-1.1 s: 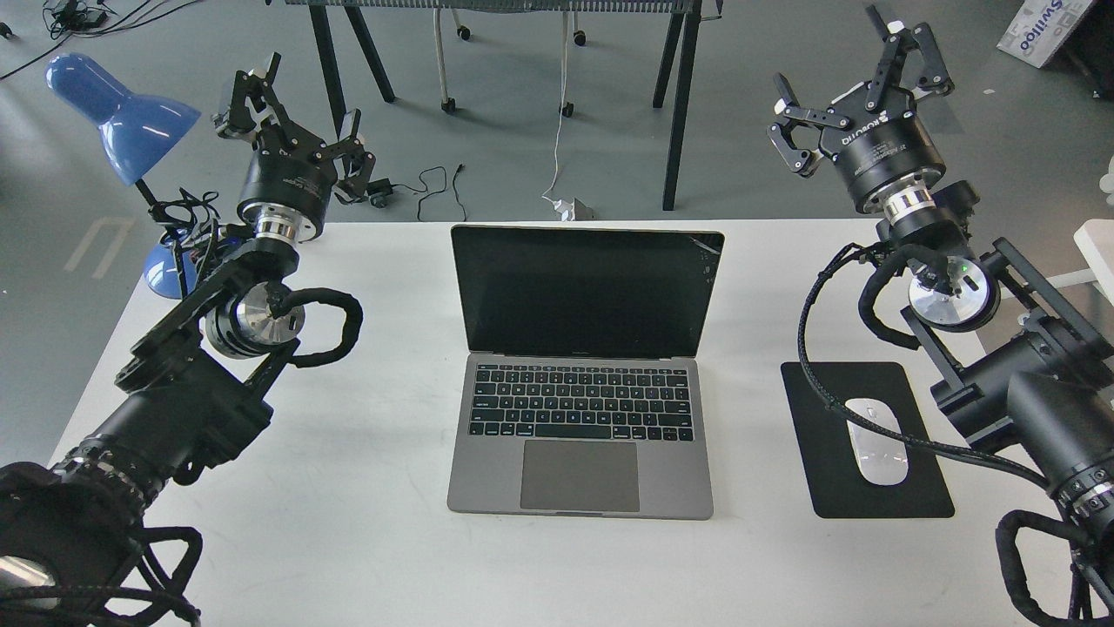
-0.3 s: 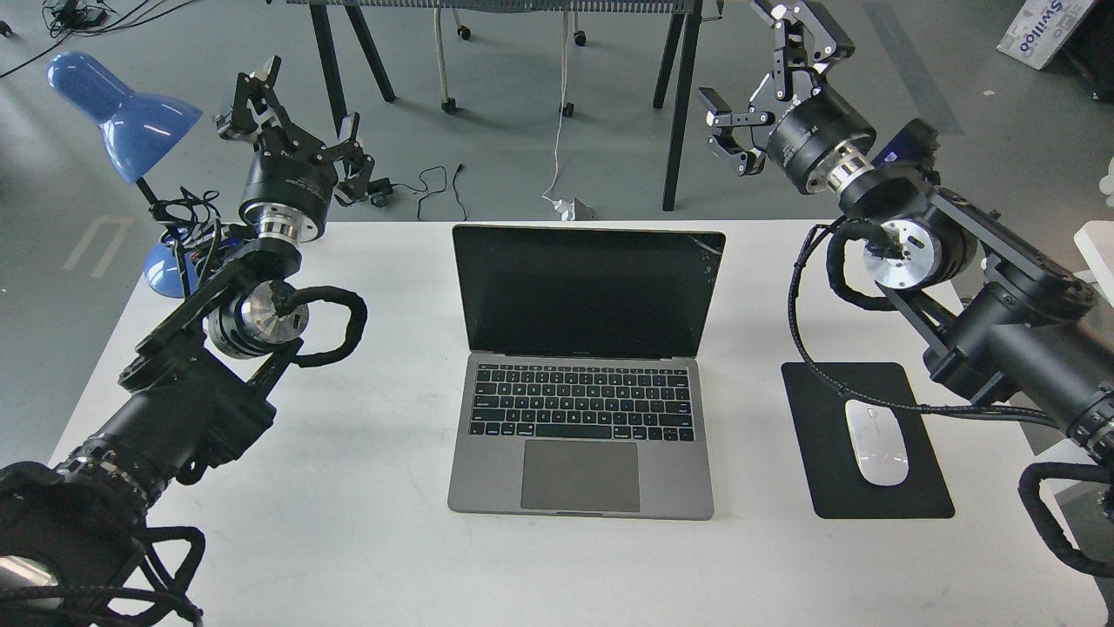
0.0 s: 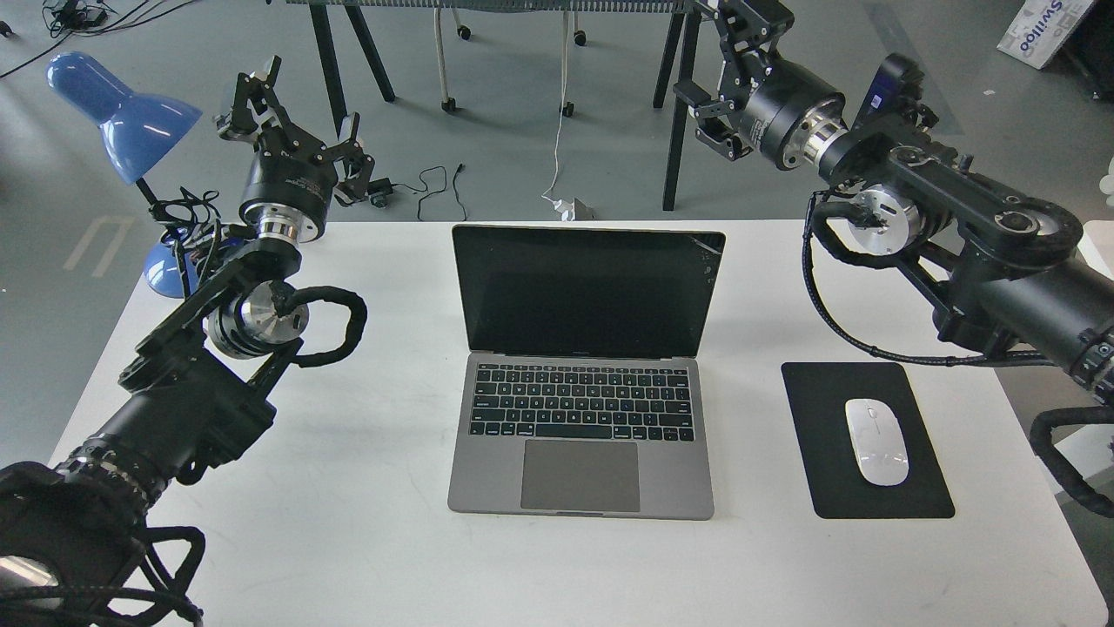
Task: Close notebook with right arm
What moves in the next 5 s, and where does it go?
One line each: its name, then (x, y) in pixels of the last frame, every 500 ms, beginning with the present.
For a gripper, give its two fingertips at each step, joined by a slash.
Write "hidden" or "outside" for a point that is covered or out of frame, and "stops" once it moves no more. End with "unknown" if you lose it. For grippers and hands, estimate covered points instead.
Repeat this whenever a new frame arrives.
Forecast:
grey laptop: (583, 369) (583, 369) (583, 370) (583, 374) (583, 389) (583, 411) (581, 428) stops
robot's right gripper: outside/(678, 80) (621, 82)/(646, 141) (597, 135)/(633, 181) (573, 165)/(612, 208) (548, 212)/(588, 253) (536, 283)/(575, 324) (534, 352)/(570, 393) (552, 405)/(587, 447) (566, 437)/(600, 481) (560, 356)/(588, 405) (675, 40)/(663, 117)

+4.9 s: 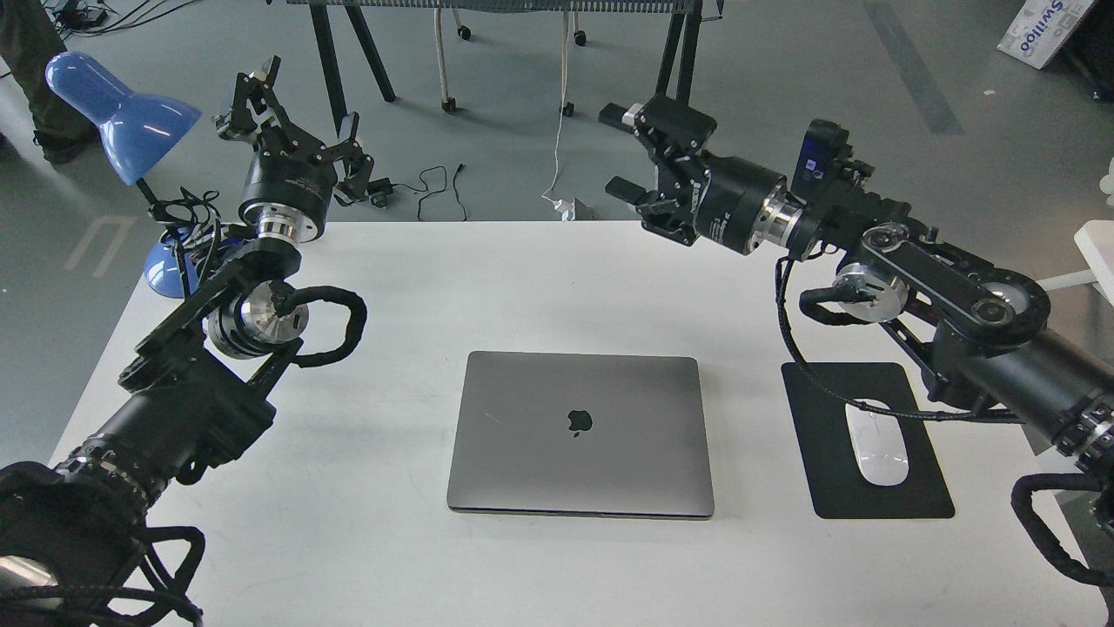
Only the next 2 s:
robot's right gripper: (616, 98)/(617, 169) outside/(768, 42) (906, 25)/(816, 79) (860, 38)/(779, 93) (832, 34)/(753, 93)

